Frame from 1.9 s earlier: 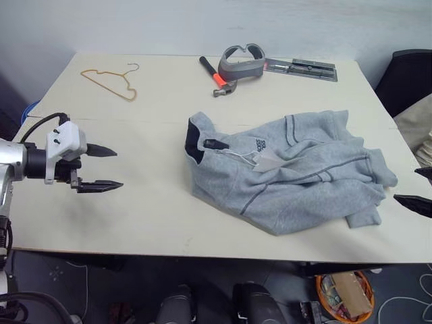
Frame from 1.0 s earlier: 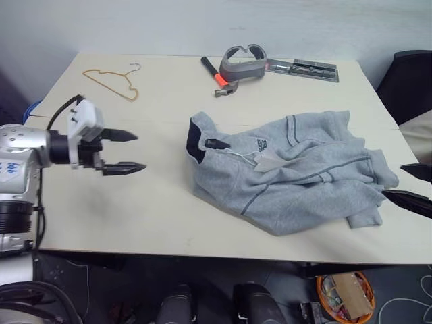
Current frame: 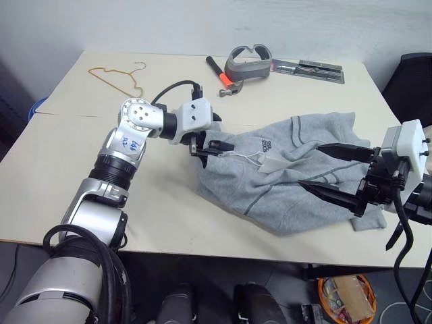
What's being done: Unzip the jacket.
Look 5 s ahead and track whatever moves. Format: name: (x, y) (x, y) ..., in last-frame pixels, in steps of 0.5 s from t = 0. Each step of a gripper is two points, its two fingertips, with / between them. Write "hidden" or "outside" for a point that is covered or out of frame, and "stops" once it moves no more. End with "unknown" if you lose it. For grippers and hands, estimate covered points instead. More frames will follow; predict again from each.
black power adapter: (221, 146) (216, 138) (166, 114) (31, 171) (20, 196) (10, 206) (8, 210) (9, 209) stops
gray zip-up jacket: (292, 173) (291, 173) (288, 172) (294, 174) (294, 174) (290, 173) (288, 173) (289, 175) (293, 185) (295, 191) (295, 192)
white and green zipper tags: (273, 162) (272, 162) (269, 161) (277, 164) (276, 164) (271, 162) (269, 161) (270, 162) (276, 166) (280, 170) (280, 170)
left gripper: (222, 120)/(223, 153) (221, 124)/(220, 145) (177, 109)/(175, 119) (32, 164)/(33, 180) (18, 180)/(16, 203) (160, 169)/(157, 203) (227, 182)/(217, 213) (229, 194)/(225, 206) (209, 201)/(208, 204) (203, 202)/(200, 207) (212, 198)/(205, 210)
right gripper: (316, 147)/(298, 182) (318, 143)/(299, 178) (301, 144)/(284, 179) (259, 149)/(250, 185) (269, 153)/(260, 188) (335, 177)/(325, 210) (362, 171)/(358, 204) (358, 196)/(356, 209) (334, 250)/(332, 254) (334, 245)/(330, 259) (357, 218)/(359, 241)

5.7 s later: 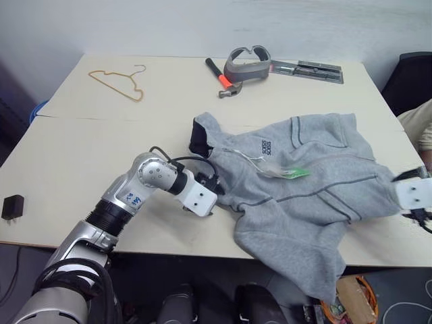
black power adapter: (13, 207) (11, 209) (9, 211) (7, 214) (7, 214) hidden (1, 213) (1, 213) (2, 213) (9, 211) (14, 212)
gray zip-up jacket: (296, 192) (295, 192) (291, 193) (275, 198) (262, 206) (263, 207) (261, 207) (261, 207) (262, 207) (265, 208) (268, 211)
white and green zipper tags: (281, 170) (284, 172) (283, 175) (262, 186) (242, 209) (242, 209) (238, 209) (238, 206) (243, 197) (262, 186) (318, 177)
left gripper: (225, 193)/(213, 214) (230, 186)/(220, 204) (228, 183)/(222, 196) (196, 202)/(193, 205) (176, 223)/(173, 231) (173, 182)/(163, 213) (190, 166)/(182, 191) (188, 171)/(178, 196) (192, 177)/(182, 201) (201, 181)/(194, 204) (199, 180)/(195, 203)
right gripper: (391, 180)/(401, 215) (390, 186)/(396, 214) (371, 195)/(371, 212) (357, 235)/(356, 240) (337, 237)/(339, 254) (326, 201)/(323, 236) (249, 198)/(244, 227) (236, 194)/(235, 216) (239, 198)/(238, 202) (262, 183)/(263, 188) (295, 178)/(295, 183)

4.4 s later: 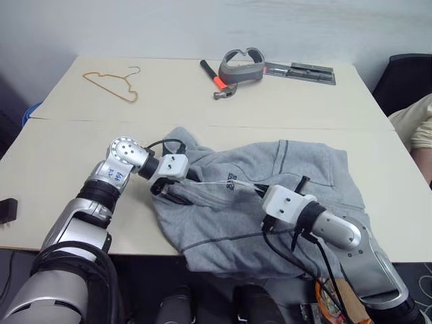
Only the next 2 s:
black power adapter: (7, 211) (13, 211) (15, 216) (10, 221) (7, 221)
white and green zipper tags: (255, 188) (290, 180) (429, 163) (419, 152) (385, 152)
right gripper: (254, 184)/(254, 189) (295, 178)/(295, 183) outside (425, 157)/(424, 162) (390, 161)/(391, 165)

